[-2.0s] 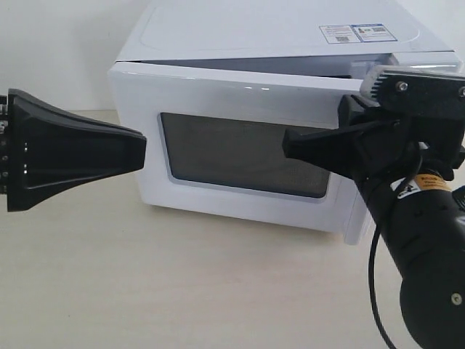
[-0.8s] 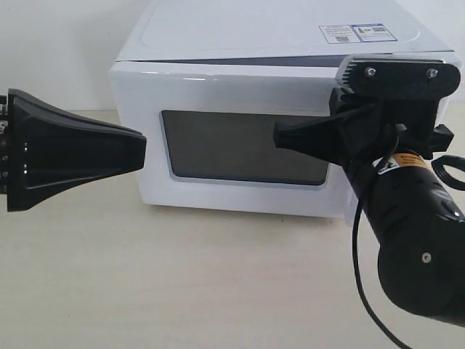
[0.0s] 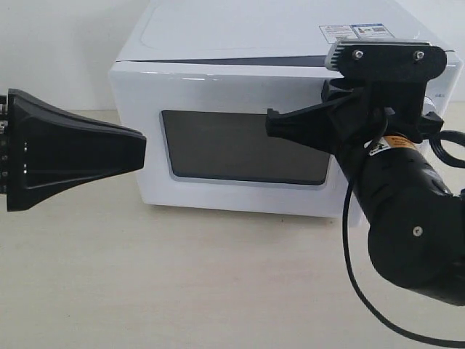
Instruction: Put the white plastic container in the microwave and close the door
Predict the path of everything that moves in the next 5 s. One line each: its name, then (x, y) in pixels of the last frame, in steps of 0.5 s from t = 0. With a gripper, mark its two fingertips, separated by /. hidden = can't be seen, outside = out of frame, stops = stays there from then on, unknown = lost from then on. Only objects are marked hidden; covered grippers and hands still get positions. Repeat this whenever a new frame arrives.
white microwave door: (253, 142) (254, 140) (254, 135) stops
robot's left gripper: (148, 149)/(149, 151) (148, 149)/(149, 151) (148, 149)/(149, 151) (148, 149)/(149, 151) (148, 148)/(149, 150) (148, 143)/(150, 144) (148, 142)/(149, 143) (115, 110)/(116, 112) outside stops
robot's right gripper: (328, 87)/(329, 87) (336, 95)/(336, 95) (342, 83)/(343, 83) (331, 70)/(332, 70) (363, 68)/(363, 68) (414, 83)/(414, 83) (415, 86)/(416, 86) stops

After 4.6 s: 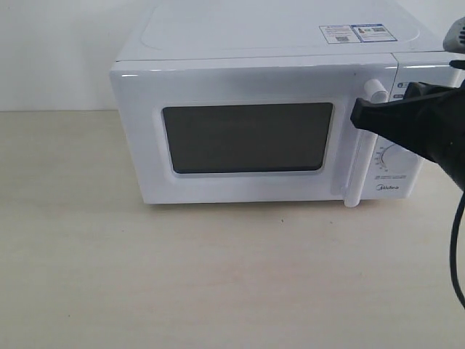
robot's right gripper: (415, 87)/(416, 87) (415, 87)/(416, 87) (415, 87)/(416, 87) (415, 87)/(415, 87) (414, 88)/(414, 88) (414, 88)/(414, 88) outside outside outside outside outside

